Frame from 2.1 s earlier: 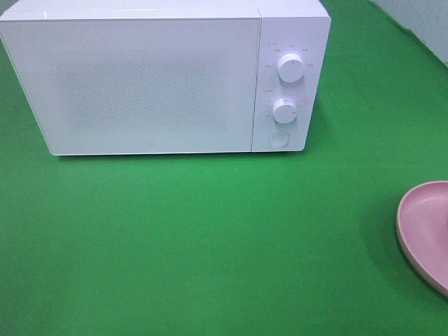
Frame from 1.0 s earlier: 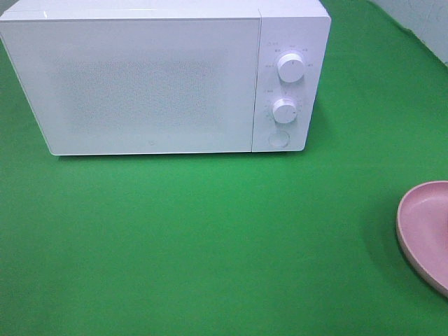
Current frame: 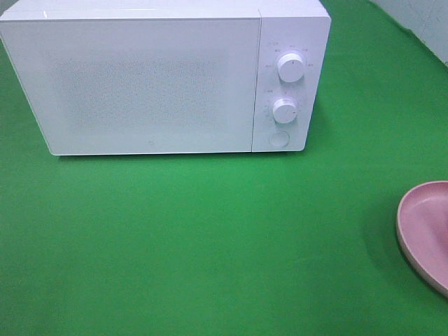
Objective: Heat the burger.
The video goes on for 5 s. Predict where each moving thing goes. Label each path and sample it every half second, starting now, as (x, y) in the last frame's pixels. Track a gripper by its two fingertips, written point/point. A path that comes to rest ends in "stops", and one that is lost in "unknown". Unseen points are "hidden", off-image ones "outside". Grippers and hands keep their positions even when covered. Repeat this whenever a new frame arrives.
black robot gripper: outside outside outside outside (433, 125)/(437, 125) (393, 139)/(398, 139) (354, 147)/(358, 147) (322, 151)/(326, 151) (317, 154)/(321, 155) stops

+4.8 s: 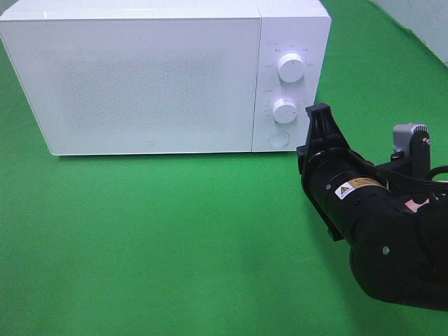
white microwave door: (140, 86) (140, 86) (140, 86) (140, 86) (140, 86) (140, 86) (140, 86) (140, 86) (140, 86) (130, 103) (93, 144)
black robot gripper: (318, 153)/(319, 156) (317, 152)/(317, 156) (311, 156)/(311, 159) (301, 149)/(300, 153) (289, 144)/(288, 147) (283, 140)/(283, 143) (282, 138)/(281, 141) stops

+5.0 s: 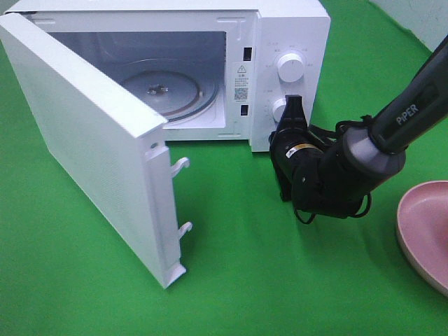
white microwave door: (93, 144) (74, 156) (58, 165) stops
black robot gripper: (281, 136)/(280, 139) (292, 133)/(291, 136) (302, 133)/(301, 136) (309, 142)/(309, 145) (312, 151)/(313, 154) (305, 162)/(308, 165) (310, 190)/(312, 192) (315, 196)/(318, 200) (321, 204)/(325, 210) (339, 212)/(357, 215) (360, 219)/(396, 218)

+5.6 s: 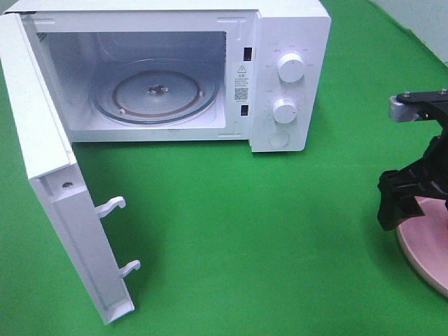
black robot gripper: (386, 228)/(443, 221) (382, 239)/(439, 233) (379, 249)/(434, 244) (389, 252)/(422, 249) (399, 250)/(411, 246) (407, 253)/(419, 247) (424, 247)/(435, 241) (432, 241)/(443, 235) (442, 238)/(447, 233) (447, 241)/(447, 236) (447, 246)/(447, 241)

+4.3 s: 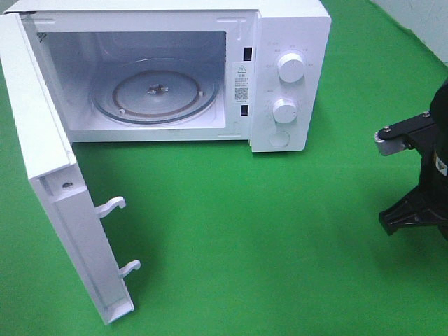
pink plate: hidden hidden hidden hidden (447, 213) (438, 194) (406, 180) (377, 173) (337, 176) (291, 180) (257, 182)
burger: hidden hidden hidden hidden (447, 190) (446, 168) (414, 151) (379, 141) (330, 140) (276, 144) (238, 147)
black robot gripper: (447, 240)/(447, 234) (447, 242)/(447, 237) (447, 252)/(447, 246) (443, 254)/(445, 247) (438, 256)/(443, 248) (426, 240)/(430, 231) (404, 226)/(406, 216) (383, 218)/(384, 209) (353, 220)/(354, 210) (321, 224)/(322, 214) (301, 226)/(302, 215)

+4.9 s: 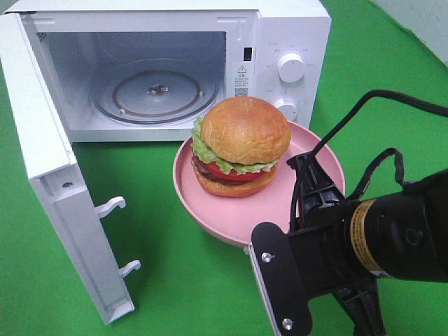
pink plate: (259, 182) (253, 183) (249, 189) (241, 183) (225, 173) (209, 158) (192, 140) (176, 124) (167, 122) (157, 110) (149, 101)
burger: (240, 146) (231, 150) (229, 157) (222, 151) (207, 143) (190, 129) (173, 113) (158, 98) (152, 96) (147, 84) (142, 76)
black robot gripper: (300, 226)/(302, 216) (301, 225)/(303, 214) (304, 227)/(305, 216) (299, 216)/(300, 206) (279, 201)/(281, 190) (256, 182)/(257, 172) (232, 162)/(233, 152) (209, 145)/(211, 135) (195, 141)/(197, 133) (179, 129)/(181, 121) (167, 119)/(168, 111)

